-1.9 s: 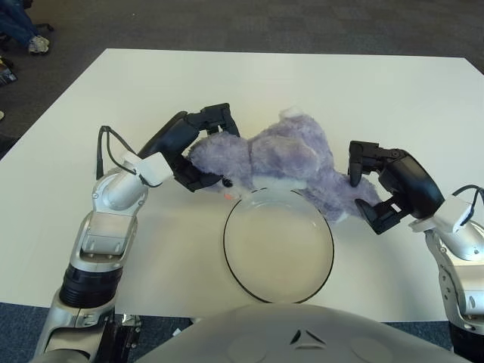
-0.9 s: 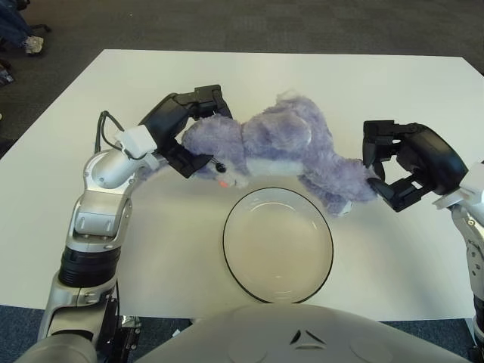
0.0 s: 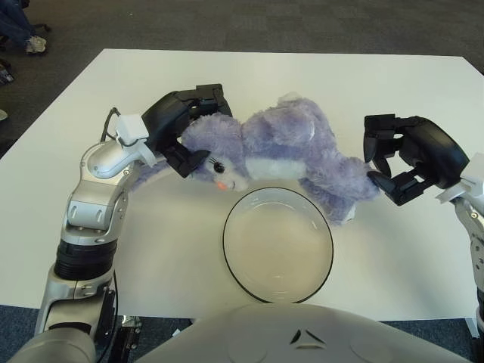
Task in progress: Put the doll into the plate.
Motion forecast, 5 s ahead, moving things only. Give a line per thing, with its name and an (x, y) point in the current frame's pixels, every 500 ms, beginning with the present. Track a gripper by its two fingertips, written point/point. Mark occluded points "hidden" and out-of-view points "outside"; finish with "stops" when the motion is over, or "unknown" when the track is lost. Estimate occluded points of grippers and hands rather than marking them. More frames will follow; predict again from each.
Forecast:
purple plush bunny doll: (274, 154) (295, 175) (292, 184) (288, 192) (286, 200) (286, 207) (295, 212) (304, 213) (290, 241) (282, 253) (281, 255)
left gripper: (210, 152)/(232, 121) (203, 150)/(232, 123) (199, 154)/(231, 127) (195, 158)/(230, 131) (191, 161)/(229, 135) (190, 164)/(230, 138) (195, 168)/(234, 141) (204, 165)/(241, 143) (206, 150)/(244, 141) (203, 142)/(247, 140) (200, 138)/(251, 131)
right gripper: (368, 172)/(367, 162) (368, 167)/(367, 157) (368, 161)/(368, 151) (369, 154)/(369, 145) (369, 149)/(370, 140) (365, 146)/(367, 138) (361, 141)/(363, 133) (358, 137)/(361, 130) stops

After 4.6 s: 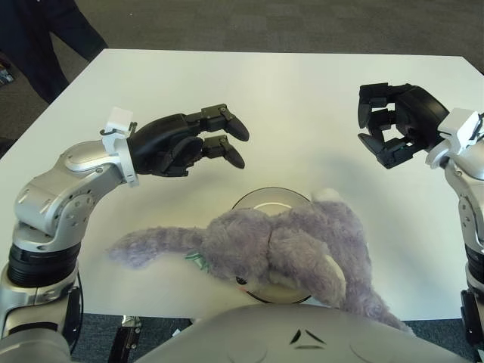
purple plush bunny doll: (281, 255) (281, 255) (281, 255) (281, 255) (281, 255) (283, 255) (287, 252) (289, 250) (291, 249) stops
left gripper: (202, 141)/(247, 140) (200, 138)/(252, 129) (197, 134)/(258, 117) (201, 119)/(244, 99) (206, 101)/(225, 79) (203, 95)/(213, 83) (206, 92)/(210, 84) (209, 95)/(212, 87) (211, 98)/(214, 91) (212, 100)/(215, 94) (212, 101)/(216, 95)
right gripper: (358, 135)/(361, 129) (359, 134)/(362, 128) (359, 134)/(362, 128) (364, 129)/(367, 124) (369, 123)/(374, 119) (363, 119)/(367, 116) (360, 112)/(362, 110) (357, 114)/(358, 111) (356, 118)/(358, 113) (361, 117)/(360, 112) (368, 113)/(364, 110)

